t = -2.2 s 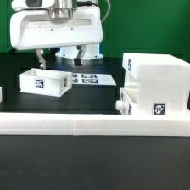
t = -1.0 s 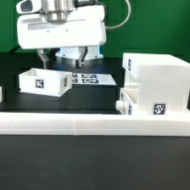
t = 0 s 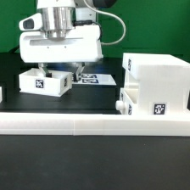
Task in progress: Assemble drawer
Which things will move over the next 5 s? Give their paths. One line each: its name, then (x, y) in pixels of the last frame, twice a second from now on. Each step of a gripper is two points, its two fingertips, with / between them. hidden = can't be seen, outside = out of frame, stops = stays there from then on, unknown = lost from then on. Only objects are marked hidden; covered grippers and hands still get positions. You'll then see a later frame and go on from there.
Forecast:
white drawer with knob: (45, 82) (45, 82) (46, 82) (51, 82) (61, 80) (70, 79) (74, 83) (82, 83) (93, 82) (103, 82) (107, 83)
gripper: (49, 79)/(73, 80) (54, 87)/(78, 87) (62, 87)/(71, 87) (72, 86)/(74, 86) (87, 80)/(89, 80) (91, 79)/(93, 79) (86, 80)/(88, 80) (85, 81)/(86, 80) (85, 80)/(85, 80) (88, 80)/(88, 79) (93, 81)/(92, 81)

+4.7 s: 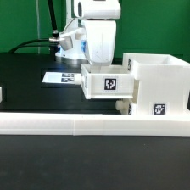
white drawer with knob: (107, 82) (107, 83) (106, 85) (106, 86) (107, 85) (110, 85) (112, 85) (115, 85) (121, 85) (128, 85) (127, 85)
gripper: (94, 80)/(93, 80) (93, 81)/(93, 81) (92, 82)/(92, 82) (92, 83)/(92, 82) (94, 82)/(94, 82) (99, 82)/(99, 81) (99, 83)/(99, 83) (99, 83)/(98, 83) (110, 83)/(109, 83) (112, 83)/(112, 82) (114, 83)/(109, 78)

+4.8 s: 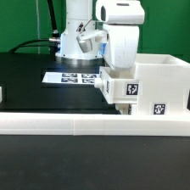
white drawer with knob: (127, 85) (127, 85) (127, 85) (127, 85) (127, 85) (128, 85) (128, 85) (131, 85) (133, 85) (138, 85) (139, 85)
gripper: (113, 84)/(110, 80) (115, 76)/(109, 69) (94, 71)/(89, 63) (83, 80)/(79, 70) (92, 84)/(85, 74) (91, 86)/(84, 77) (103, 87)/(94, 79) (104, 87)/(97, 79) (106, 89)/(98, 80) (115, 88)/(107, 80) (114, 89)/(106, 81)

